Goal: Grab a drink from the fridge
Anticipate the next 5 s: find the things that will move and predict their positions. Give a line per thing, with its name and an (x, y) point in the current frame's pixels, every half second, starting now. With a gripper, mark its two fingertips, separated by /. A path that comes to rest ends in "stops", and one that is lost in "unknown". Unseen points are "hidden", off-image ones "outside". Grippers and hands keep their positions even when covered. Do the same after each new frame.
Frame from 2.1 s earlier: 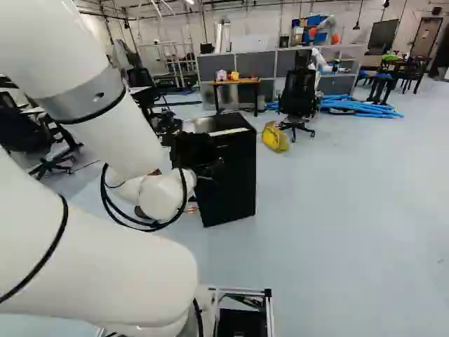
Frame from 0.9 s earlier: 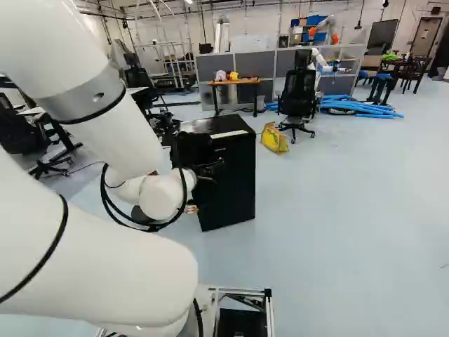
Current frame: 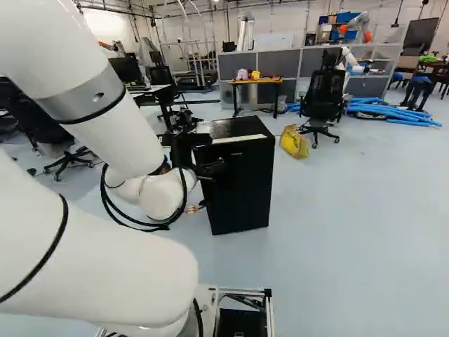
black mini fridge door: (237, 188) (247, 191) (250, 193) (253, 195) stops

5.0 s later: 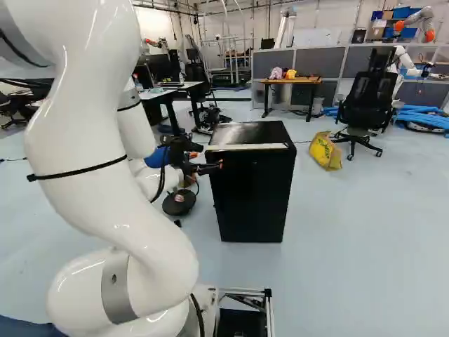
black gripper with orange fingertips: (222, 161)/(198, 153) (220, 161)/(197, 154) (219, 161)/(197, 154) (220, 163)/(200, 156) (221, 162)/(200, 155) (222, 162)/(202, 154) (224, 162)/(205, 153) (224, 162)/(206, 153) stops

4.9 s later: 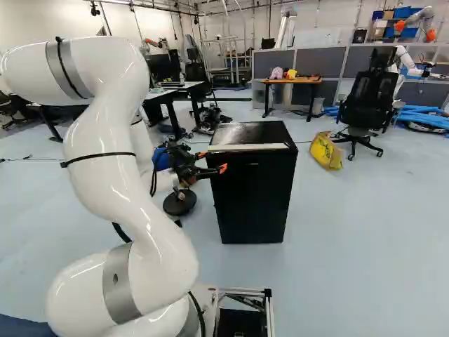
black mini fridge door: (253, 197) (251, 201) (251, 204) (252, 206) (252, 208) (253, 211) (255, 215) (258, 219) (263, 223) (268, 227) (272, 230)
red soda can: hidden hidden hidden hidden hidden hidden hidden hidden (248, 198) (254, 203) (261, 207)
black gripper with orange fingertips: (227, 164)/(209, 154) (225, 169)/(208, 159) (225, 176)/(207, 165) (228, 181)/(208, 169) (231, 185)/(212, 171) (234, 191)/(218, 174) (236, 200)/(224, 179) (238, 211)/(232, 185) (238, 225)/(240, 193) (236, 239)/(249, 203) (241, 242)/(259, 206)

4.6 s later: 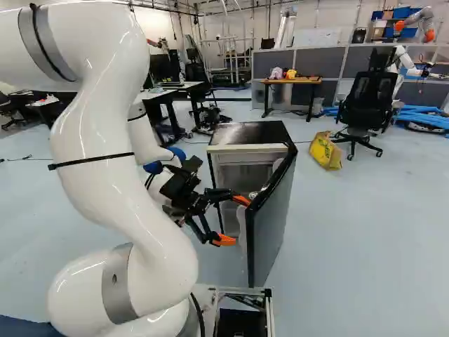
black mini fridge door: (269, 227) (273, 230) (278, 233) (285, 234) (292, 235) (300, 236) (310, 235) (320, 234) (327, 232) (332, 229) (332, 229)
red soda can: (255, 204) (262, 208) (269, 211) (277, 214) (287, 215) (296, 217) (309, 218) (321, 218) (331, 216) (340, 213) (340, 213)
black gripper with orange fingertips: (236, 242)/(250, 205) (242, 242)/(261, 206) (249, 241)/(272, 208) (258, 239)/(285, 208) (269, 237)/(299, 208) (280, 234)/(313, 207) (294, 231)/(328, 204) (309, 227)/(342, 201) (321, 225)/(352, 197) (332, 223)/(361, 194) (346, 223)/(366, 188)

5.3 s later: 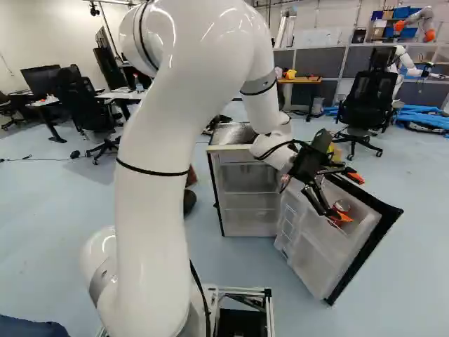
black gripper with orange fingertips: (353, 220)/(364, 183) (358, 210)/(354, 172) (353, 198)/(336, 161) (341, 189)/(315, 160) (330, 180)/(295, 159) (315, 180)/(279, 161) (301, 182)/(267, 165) (294, 190)/(262, 170) (297, 200)/(266, 177) (303, 209)/(272, 186) (311, 216)/(280, 191)

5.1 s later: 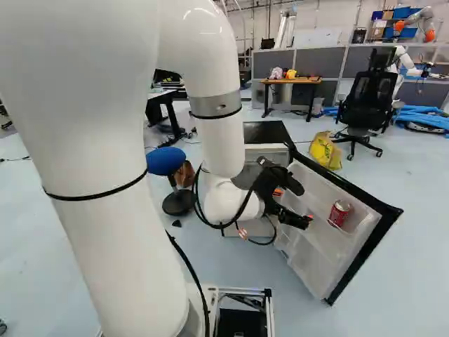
black gripper with orange fingertips: (313, 217)/(282, 192) (320, 219)/(290, 192) (329, 221)/(298, 194) (336, 223)/(306, 195) (343, 225)/(312, 196) (347, 226)/(317, 197) (348, 225)/(320, 199) (346, 223)/(320, 202) (344, 221)/(321, 205) (349, 222)/(326, 205) (353, 222)/(331, 204)

